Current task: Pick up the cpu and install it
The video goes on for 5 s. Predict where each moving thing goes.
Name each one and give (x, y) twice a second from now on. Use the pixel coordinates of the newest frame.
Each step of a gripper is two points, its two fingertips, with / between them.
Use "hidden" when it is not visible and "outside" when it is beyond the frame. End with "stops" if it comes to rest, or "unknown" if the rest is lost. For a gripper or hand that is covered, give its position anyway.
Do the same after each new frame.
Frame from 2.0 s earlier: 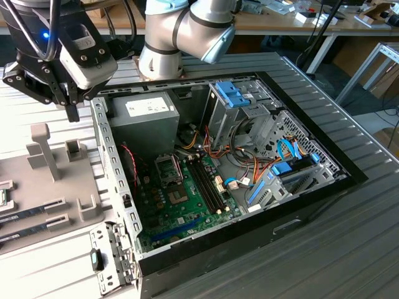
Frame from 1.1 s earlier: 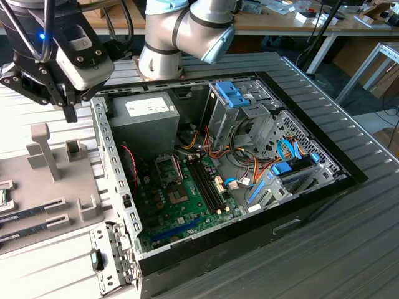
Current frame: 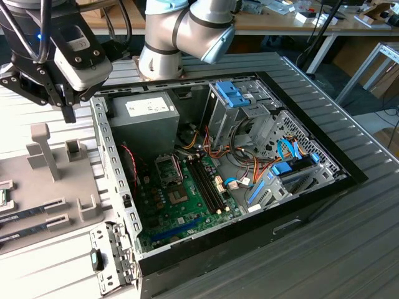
gripper: (71, 118)/(71, 118) (71, 118)/(70, 118) (70, 118)/(69, 118) (69, 119)/(68, 119) (68, 119)/(68, 119) (66, 119)/(66, 119) (66, 120)/(65, 120) (65, 120)/(65, 120) stops

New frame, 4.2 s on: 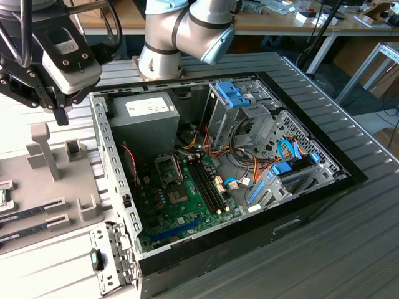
gripper: (64, 120)/(63, 120) (63, 120)/(63, 120) (62, 121)/(62, 121) (61, 121)/(61, 121) (61, 121)/(60, 121) (60, 121)/(60, 121) (59, 122)/(58, 122) stops

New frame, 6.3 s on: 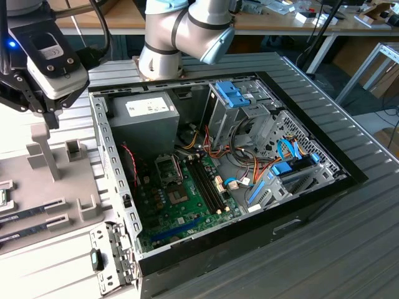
gripper: (54, 124)/(54, 124) (54, 124)/(53, 124) (53, 124)/(52, 125) (51, 125)/(50, 125) (48, 125)/(48, 125) (45, 125)/(45, 125) (42, 126)/(42, 126) (40, 127)/(39, 127) (35, 129)/(35, 129) (31, 130)/(31, 130) (28, 131)/(27, 131)

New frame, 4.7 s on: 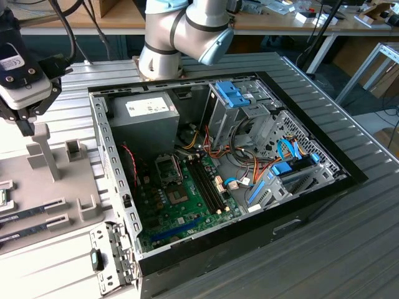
gripper: (30, 131)/(29, 131) (26, 132)/(26, 132) (23, 133)/(23, 133) (21, 134)/(21, 134) (19, 135)/(18, 135) (16, 136)/(15, 136) (13, 137)/(12, 137) (10, 138)/(10, 138) (7, 139)/(7, 139) (5, 140)/(5, 140) (4, 141)/(3, 141)

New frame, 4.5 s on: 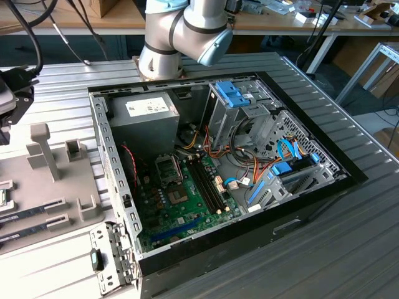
gripper: (5, 140)/(5, 140) (4, 141)/(3, 141) (2, 141)/(2, 141) (1, 142)/(0, 142) outside outside outside outside outside stops

